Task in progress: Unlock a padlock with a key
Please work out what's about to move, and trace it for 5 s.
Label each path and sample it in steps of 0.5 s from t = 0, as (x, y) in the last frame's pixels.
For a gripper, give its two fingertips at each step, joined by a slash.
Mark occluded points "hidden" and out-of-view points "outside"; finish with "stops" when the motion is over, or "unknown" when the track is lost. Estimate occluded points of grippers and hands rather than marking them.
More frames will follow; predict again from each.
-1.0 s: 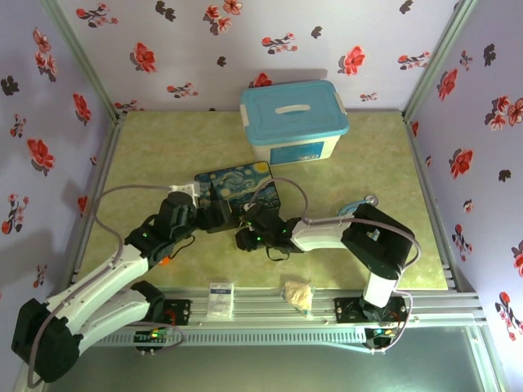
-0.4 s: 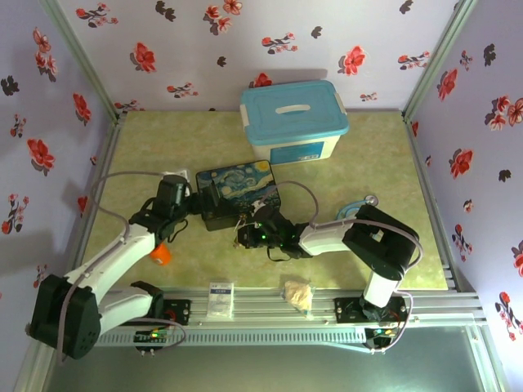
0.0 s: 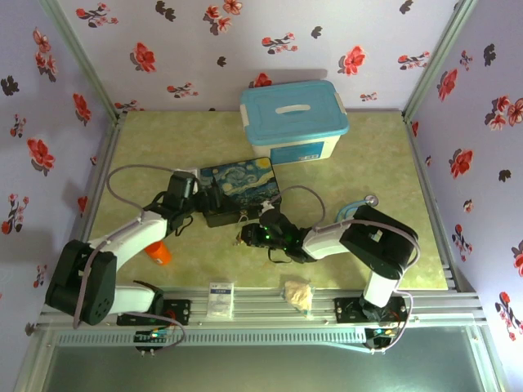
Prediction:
brass padlock with key: (242, 228) (244, 225) (247, 223) (249, 221) (256, 218) (262, 216) (272, 223) (287, 238) (300, 243) stops
robot's left gripper: (192, 194)/(214, 190) (196, 191)/(215, 188) (197, 191)/(215, 188) (198, 190)/(215, 187) (198, 189)/(214, 187) (197, 189)/(213, 187) (195, 191)/(213, 188) (192, 192)/(211, 189) (192, 190)/(212, 187) (190, 185)/(210, 182) (149, 183)/(178, 175)
robot's right gripper: (241, 230)/(243, 230) (244, 227)/(245, 227) (246, 224)/(247, 224) (249, 221)/(249, 222) (256, 217)/(257, 217) (262, 216)/(262, 216) (271, 222)/(271, 222) (288, 229)/(288, 229) (306, 238)/(308, 239) (289, 243)/(298, 244) (331, 187)/(360, 193)

